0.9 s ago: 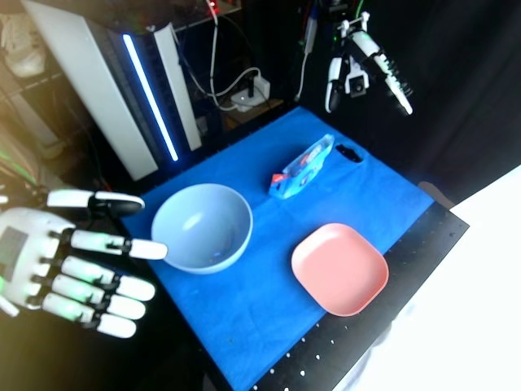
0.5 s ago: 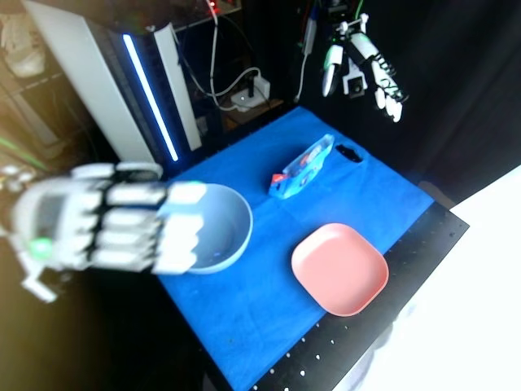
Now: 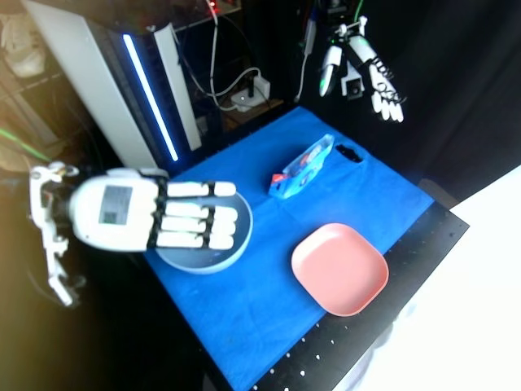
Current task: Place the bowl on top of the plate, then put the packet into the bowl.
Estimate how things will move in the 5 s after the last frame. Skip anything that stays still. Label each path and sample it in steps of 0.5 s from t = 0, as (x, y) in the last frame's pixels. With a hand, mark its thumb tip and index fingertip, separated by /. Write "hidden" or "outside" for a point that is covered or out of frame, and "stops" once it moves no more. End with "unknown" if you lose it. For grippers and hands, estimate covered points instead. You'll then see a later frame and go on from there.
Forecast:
light blue bowl: (202, 228) (204, 229) (215, 228) (212, 243) (232, 244) (260, 244) (289, 245) (317, 247) (338, 249) (353, 250) (366, 252)
pink square plate: (339, 270) (339, 270) (339, 270) (339, 270) (339, 270) (339, 270) (339, 270) (339, 270) (344, 269) (350, 269) (356, 269)
left robot hand: (167, 176)/(234, 189) (174, 203)/(234, 217) (189, 205)/(236, 212) (197, 211)/(241, 215) (215, 203)/(263, 210) (242, 203)/(288, 214) (272, 210)/(312, 225) (301, 217)/(337, 236) (312, 217)/(352, 239) (311, 211)/(360, 236) (306, 200)/(364, 228)
right robot hand: (322, 95)/(401, 121) (322, 94)/(394, 122) (320, 96)/(393, 123) (321, 98)/(389, 126) (320, 97)/(388, 126) (319, 98)/(387, 128) (318, 100)/(385, 131) stops

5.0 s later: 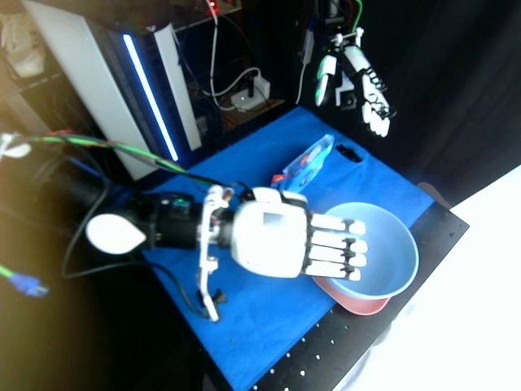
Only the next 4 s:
blue wipes packet: (302, 168) (302, 168) (301, 168) (328, 151) (337, 166) (354, 209) (371, 246) (368, 238) (368, 238)
left robot hand: (306, 200)/(364, 228) (267, 159)/(341, 191) (229, 153)/(285, 175) (216, 161)/(264, 187) (213, 167)/(260, 194) (215, 169)/(261, 194) (217, 171)/(262, 194) (208, 170)/(251, 196) (185, 163)/(225, 196)
right robot hand: (318, 104)/(384, 134) (309, 117)/(378, 148) (299, 147)/(330, 180) (334, 124)/(343, 155) (351, 128)/(356, 162) (357, 169)/(386, 212) (359, 196)/(417, 244) (346, 138)/(428, 176) (327, 99)/(439, 123)

